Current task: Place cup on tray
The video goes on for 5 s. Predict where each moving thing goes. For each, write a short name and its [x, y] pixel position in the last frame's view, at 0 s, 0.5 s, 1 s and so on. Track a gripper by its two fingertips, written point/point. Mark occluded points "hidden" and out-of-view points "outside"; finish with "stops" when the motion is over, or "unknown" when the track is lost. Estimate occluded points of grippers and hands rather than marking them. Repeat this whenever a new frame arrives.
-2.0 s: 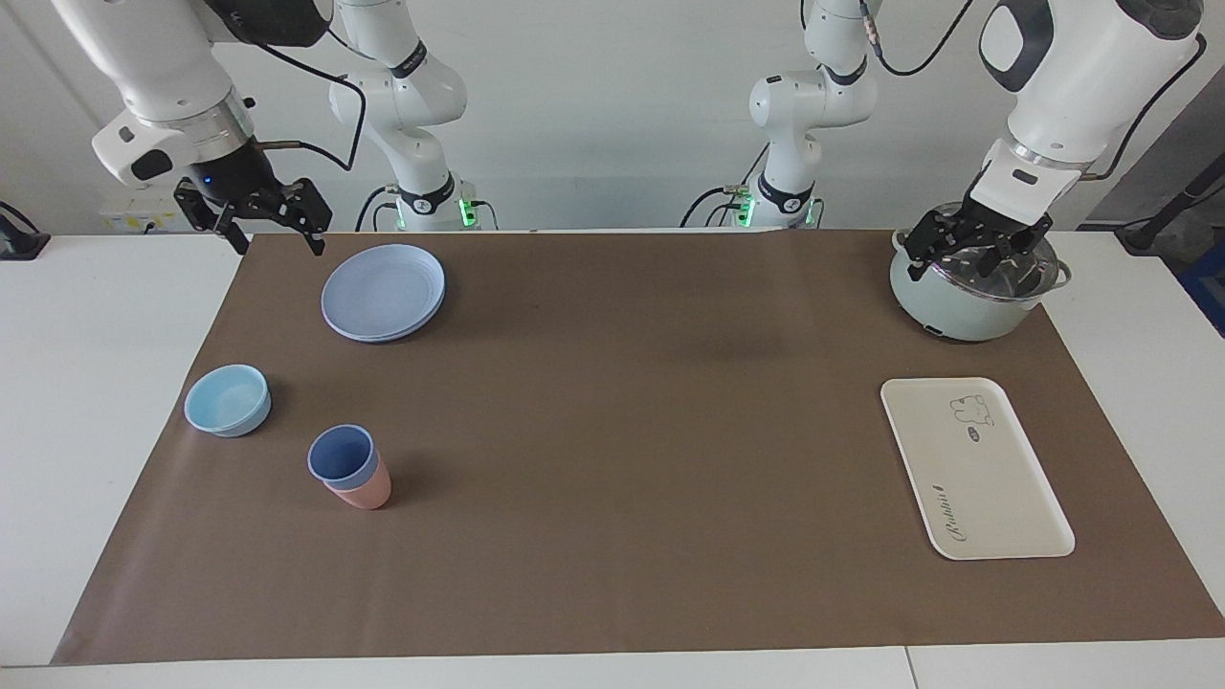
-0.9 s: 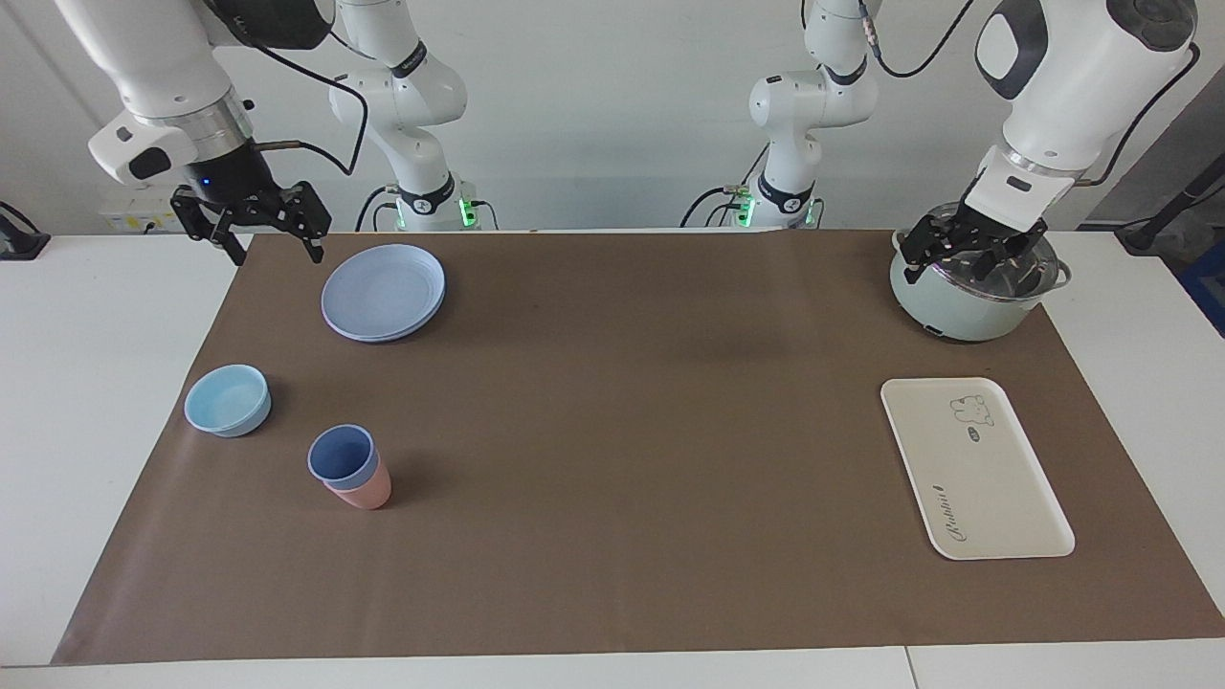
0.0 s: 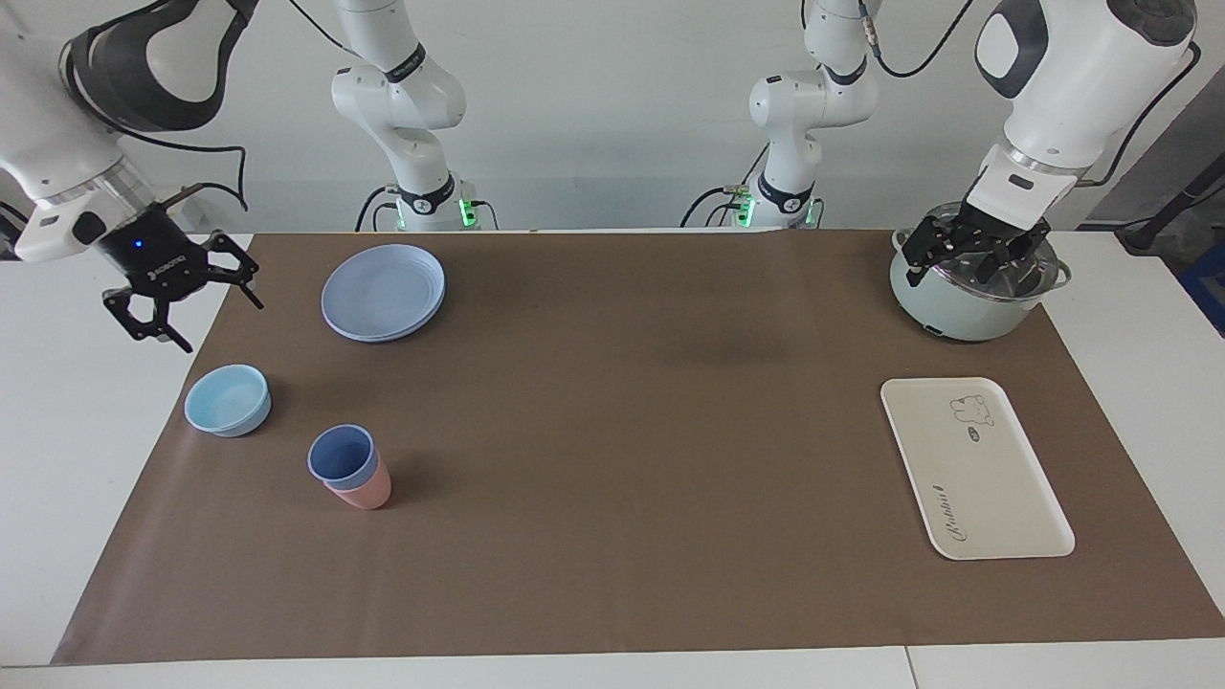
blue cup: [348, 465] [348, 465] [348, 465] [349, 466] [350, 471] [353, 470] [357, 465] [359, 465] [367, 453] [411, 415] [467, 397]
pink cup: [356, 477] [356, 477] [356, 477] [356, 477] [358, 480] [362, 480] [365, 477] [367, 476] [375, 464] [411, 422] [462, 398]
robot's left gripper: [917, 280]/[980, 277] [915, 281]/[979, 278] [917, 282]/[980, 278] [917, 283]/[980, 279] [917, 284]/[981, 280] [917, 284]/[981, 280] [918, 284]/[981, 281] [918, 285]/[982, 281] [918, 290]/[982, 287] [859, 309]/[916, 311] [740, 351]/[786, 348]
robot's right gripper: [203, 374]/[262, 330] [254, 444]/[298, 394] [305, 490]/[341, 437] [323, 502]/[358, 448] [330, 507]/[366, 452] [344, 507]/[377, 452] [355, 506]/[387, 451] [365, 505]/[392, 457] [365, 497]/[395, 447] [402, 456]/[442, 406] [467, 427]/[517, 389]

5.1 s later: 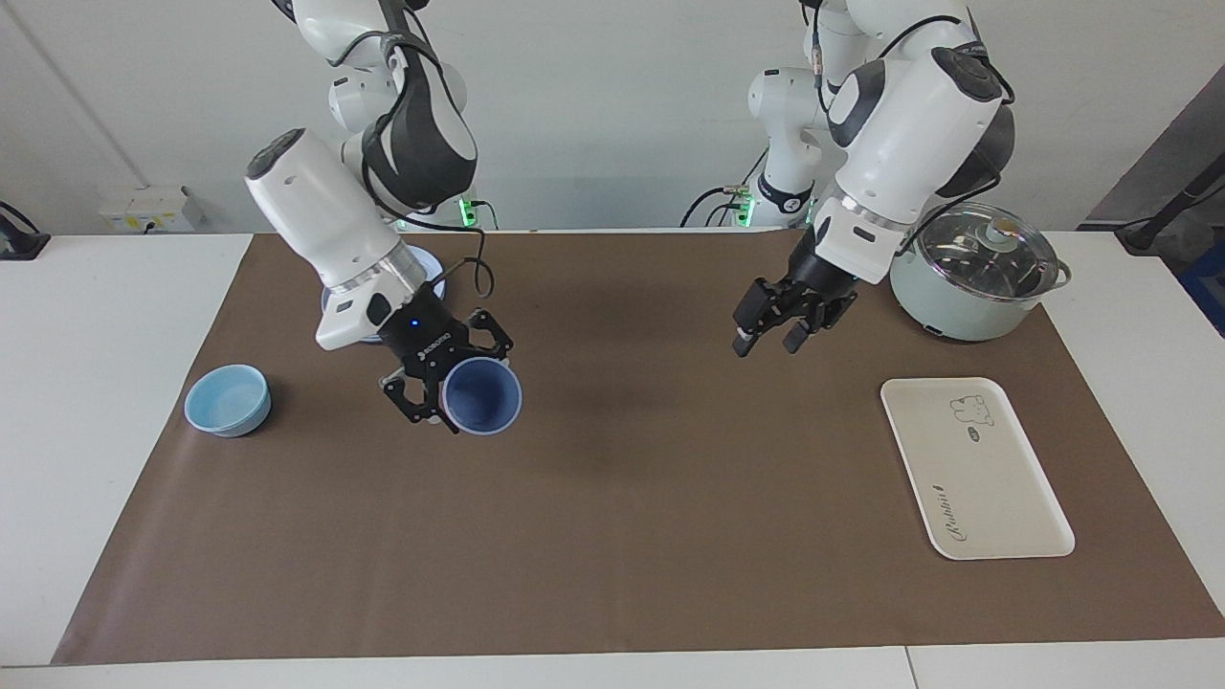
blue cup: [478, 394] [547, 383] [582, 378] [586, 383] [586, 381] [596, 387] [647, 403] [743, 427] [867, 447] [1031, 444] [1024, 453]
pink cup: [473, 394] [537, 382] [569, 377] [570, 379] [568, 378] [567, 377] [568, 377] [569, 377] [569, 377] [568, 379] [546, 392]
robot's left gripper: [723, 356]/[767, 352] [634, 382]/[667, 377] [619, 393]/[649, 387] [627, 395]/[629, 394] [625, 390]/[626, 389] [632, 388]/[633, 387] [685, 399]/[687, 399] [811, 428]/[812, 428] [1006, 460]/[1007, 459] [1107, 434]/[1108, 433] [1072, 447]/[1074, 447]
robot's right gripper: [483, 422]/[533, 386] [542, 407]/[589, 376] [549, 403]/[595, 373] [547, 404]/[592, 374] [545, 402]/[590, 372] [544, 400]/[590, 371] [544, 401]/[590, 371] [544, 401]/[589, 372] [544, 402]/[589, 373] [543, 404]/[589, 375] [495, 432]/[544, 402]

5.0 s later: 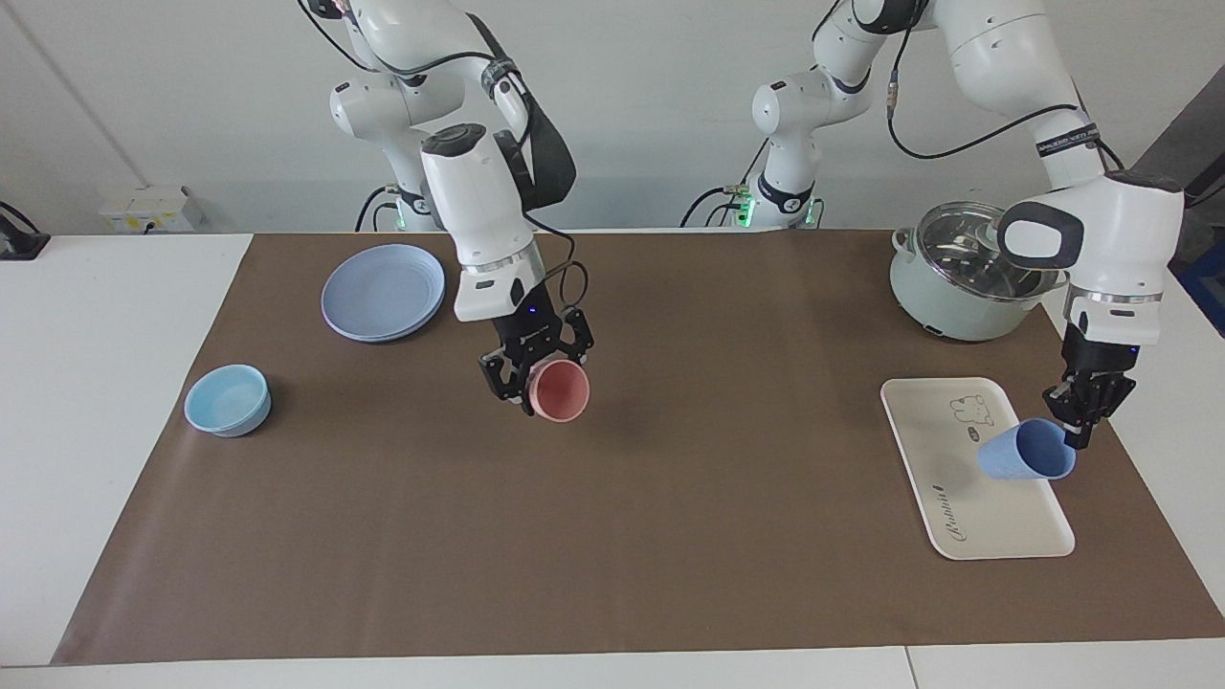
blue cup: [1026, 452] [1007, 466] [998, 467] stops
pink cup: [557, 389] [425, 435] [352, 457] [349, 479] stops
robot's left gripper: [1074, 446]/[1075, 446] [1059, 460]/[1060, 459] [1046, 461]/[1054, 459] [1019, 454]/[1066, 443] [993, 387]/[1051, 385] [944, 269]/[1008, 269] [939, 226]/[1002, 222] [938, 226]/[1002, 222] [936, 229]/[1000, 226] [932, 246]/[997, 244] [931, 246]/[995, 244]
robot's right gripper: [506, 427]/[553, 398] [406, 475]/[454, 435] [338, 493]/[378, 447] [336, 517]/[372, 470] [336, 516]/[371, 469] [344, 514]/[377, 468] [337, 510]/[374, 457] [338, 501]/[374, 446] [319, 492]/[359, 433] [295, 425]/[357, 373] [259, 371]/[336, 356]

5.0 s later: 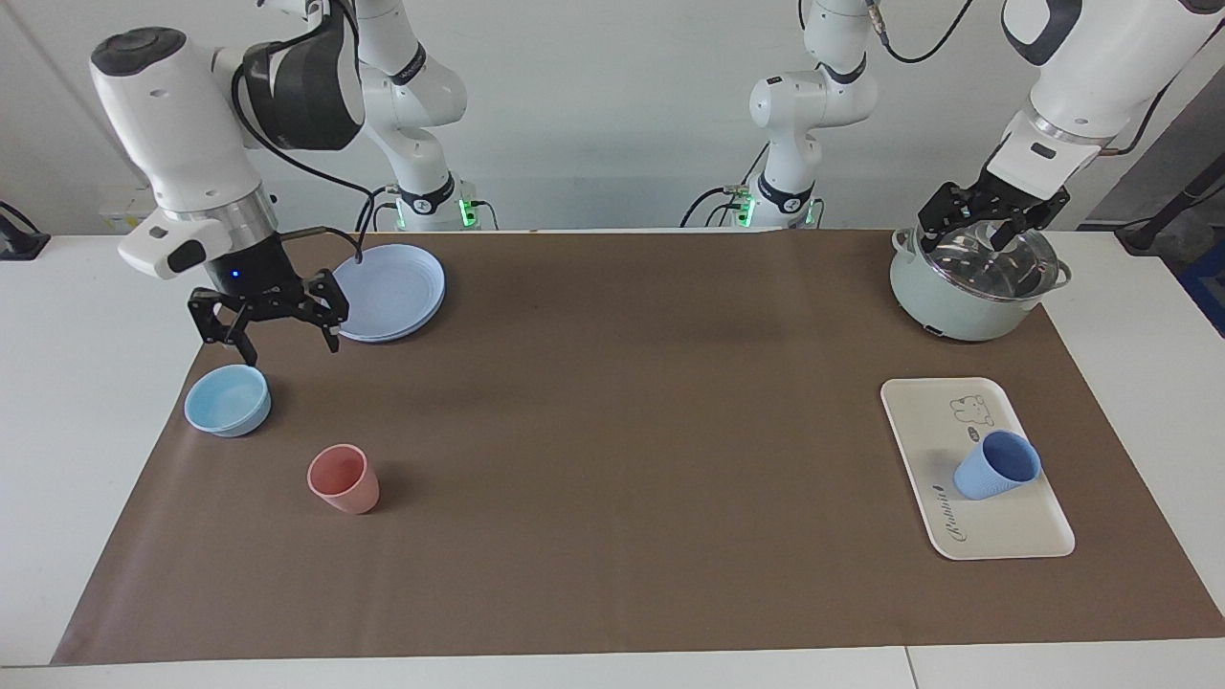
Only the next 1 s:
robot's right gripper: [257, 363]/[333, 350] [234, 239]/[304, 242] [235, 229]/[305, 232]

